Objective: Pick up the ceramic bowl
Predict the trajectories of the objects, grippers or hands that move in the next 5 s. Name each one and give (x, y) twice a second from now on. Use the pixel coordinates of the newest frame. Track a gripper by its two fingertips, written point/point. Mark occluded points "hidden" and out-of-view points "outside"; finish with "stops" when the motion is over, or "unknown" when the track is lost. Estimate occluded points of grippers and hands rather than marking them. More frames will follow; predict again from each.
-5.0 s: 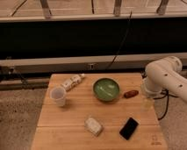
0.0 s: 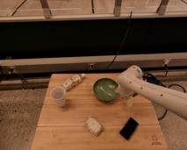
robot's right gripper: (128, 105)/(115, 91) (127, 105)/(114, 91) (127, 105)/(114, 91) (127, 104)/(113, 91) (126, 104)/(113, 91) (126, 104)/(112, 91) (126, 104)/(112, 91) (122, 102)/(114, 94) (119, 97)/(118, 96) (119, 95)/(118, 94) (123, 99)/(113, 91)

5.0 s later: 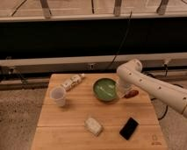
robot's right gripper: (123, 99)/(113, 91) (126, 101)/(111, 89) (123, 98)/(113, 91) (125, 100)/(110, 90) (122, 97)/(113, 91) (124, 99)/(111, 90) (121, 95)/(114, 90) (121, 98)/(112, 92) (122, 95)/(112, 89) (117, 92)/(116, 91) (120, 97)/(111, 92)

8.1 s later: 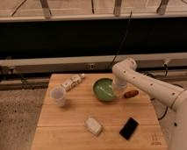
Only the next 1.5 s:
robot's right gripper: (124, 98)/(107, 90) (124, 98)/(107, 91) (124, 100)/(107, 92) (120, 100)/(111, 95)

